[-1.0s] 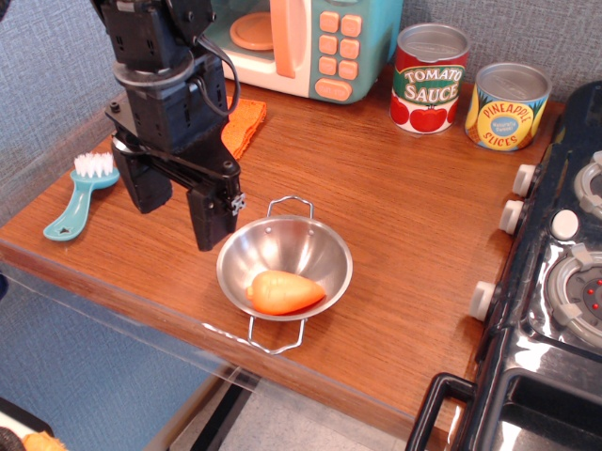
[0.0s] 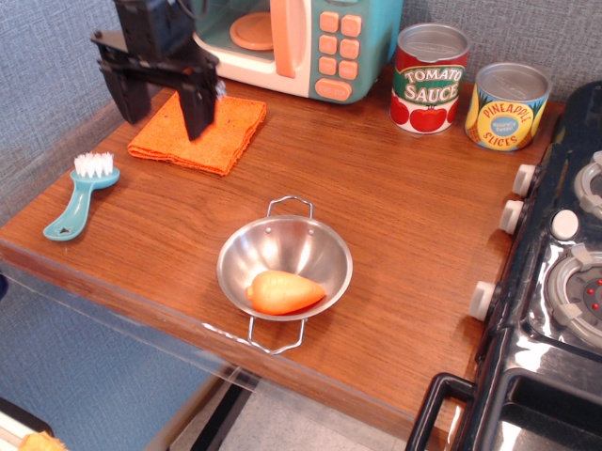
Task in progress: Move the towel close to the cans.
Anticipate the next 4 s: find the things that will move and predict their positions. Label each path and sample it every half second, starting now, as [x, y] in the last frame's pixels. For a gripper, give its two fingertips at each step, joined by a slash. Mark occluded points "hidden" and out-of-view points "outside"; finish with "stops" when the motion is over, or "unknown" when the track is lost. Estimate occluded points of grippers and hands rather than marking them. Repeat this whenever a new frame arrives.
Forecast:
orange folded towel: [199, 131] [199, 131] [199, 131] [209, 138] [226, 149] [303, 172] [355, 188] stops
black robot gripper: [134, 120]/[196, 137] [142, 99]/[198, 112] [156, 120]/[207, 133] [167, 128]/[218, 140] [183, 141]/[235, 153] [282, 162]/[338, 178] [348, 179]/[409, 199] [336, 136]/[403, 154] [325, 92]/[396, 108]

